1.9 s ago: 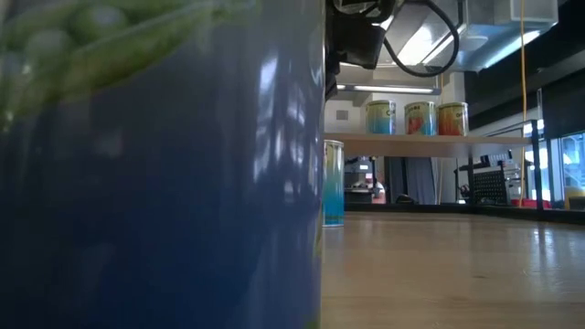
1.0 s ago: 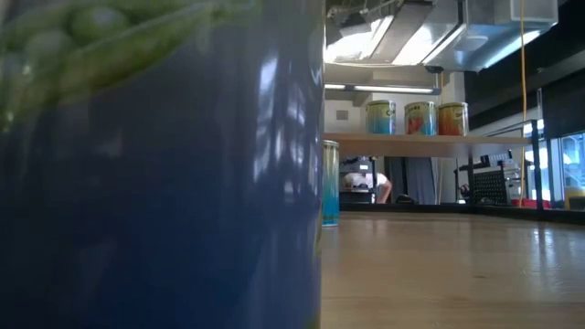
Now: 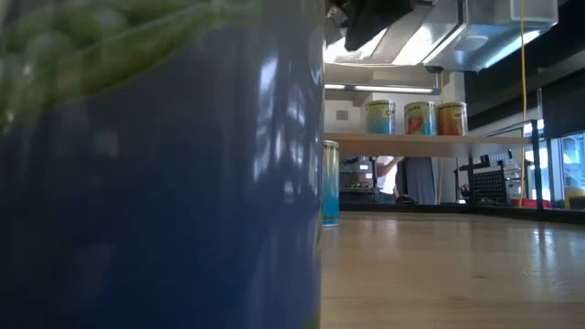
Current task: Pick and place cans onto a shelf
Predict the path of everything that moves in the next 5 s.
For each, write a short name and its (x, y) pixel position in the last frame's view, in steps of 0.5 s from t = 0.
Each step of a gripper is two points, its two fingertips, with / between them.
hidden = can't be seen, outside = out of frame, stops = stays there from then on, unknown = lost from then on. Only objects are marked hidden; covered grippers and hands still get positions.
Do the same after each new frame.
blue and yellow can: (314, 184) (314, 184) (314, 184) (311, 184) hidden hidden hidden hidden hidden (309, 177) (312, 154)
robot's right gripper: (352, 48)/(348, 49) (344, 96)/(340, 96) (339, 127)/(335, 126) (339, 143)/(335, 141) (329, 147)/(326, 145) (326, 143)/(323, 141) (322, 139)/(318, 136) (321, 144)/(317, 141) (313, 152)/(312, 151) (317, 157)/(317, 157) (311, 113)/(311, 113)

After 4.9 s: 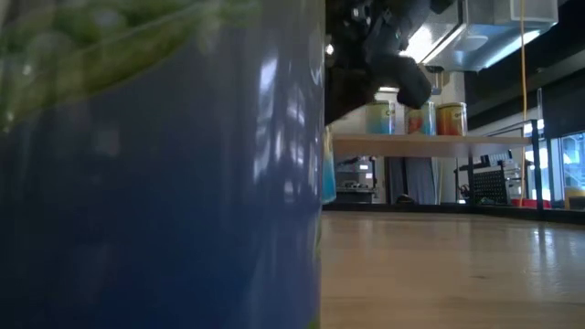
blue and yellow can: (310, 165) (322, 107) (338, 76) (349, 57) (340, 84) (341, 108) (339, 116) stops
robot's right gripper: (313, 125)/(313, 125) (319, 64)/(319, 64) (334, 15)/(334, 15) (339, 32)/(339, 32) (333, 60)/(333, 60) (330, 89)/(330, 89) (326, 103)/(326, 103) (325, 103)/(325, 103) (322, 97)/(322, 97) (327, 99)/(327, 99) (327, 100)/(327, 100)

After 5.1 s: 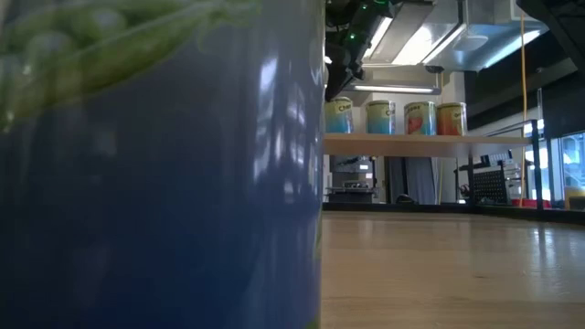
robot's left gripper: outside outside outside outside outside outside outside (195, 27)/(199, 26) (146, 100)/(150, 101) (147, 147)/(150, 148) (148, 153)/(152, 153)
robot's right gripper: (327, 100)/(327, 100) (328, 100)/(328, 100) (329, 100)/(330, 101) (328, 100)/(329, 100) (328, 100)/(329, 100) (328, 90)/(330, 91) (343, 41)/(343, 42) outside outside outside outside

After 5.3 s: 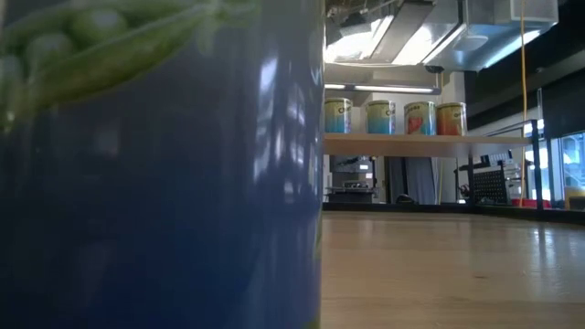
red pineapple can: hidden hidden hidden hidden hidden (371, 103) (365, 174) (365, 183) stops
robot's left gripper: (146, 161)/(150, 162) (142, 163)/(142, 163) (141, 145)/(141, 145) (189, 86)/(189, 86) (286, 4)/(286, 4) (356, 65)/(356, 65) (357, 133)/(357, 133) (358, 135)/(357, 135) (354, 119)/(353, 119) (326, 15)/(325, 15) outside

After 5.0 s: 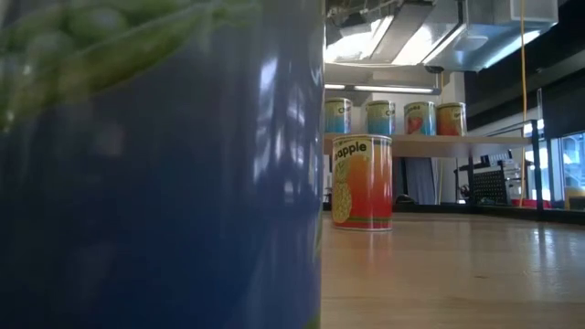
red pineapple can: (362, 183) (362, 183) (362, 183) (362, 183) (362, 183) (362, 182) (365, 182) (371, 165) (384, 117) (399, 69) (415, 39)
robot's right gripper: outside (397, 53)/(394, 56) (383, 88)/(382, 89) (364, 113)/(363, 115) (363, 139)/(361, 141) (359, 151)/(358, 153) (358, 151)/(358, 151) (361, 126)/(361, 126) (375, 77)/(375, 77) (395, 23)/(395, 23) outside

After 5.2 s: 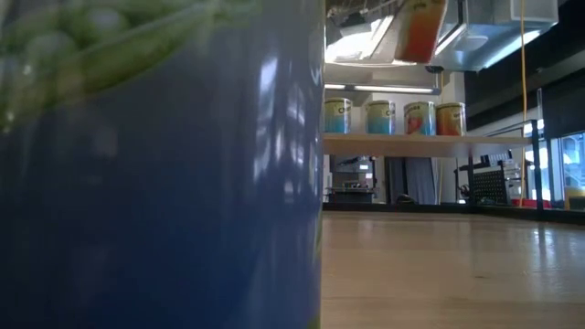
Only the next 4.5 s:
red pineapple can: (421, 27) (433, 81) (429, 105) (433, 107) (433, 107) (433, 107) (434, 107) (437, 108) (442, 111) (442, 111)
robot's right gripper: (430, 4)/(430, 4) (438, 56)/(438, 56) (432, 82)/(432, 82) (436, 89)/(437, 89) (429, 81)/(430, 81) (414, 54)/(414, 54) (406, 84)/(406, 84) (411, 91)/(411, 91) (425, 92)/(425, 92) (410, 93)/(410, 93)

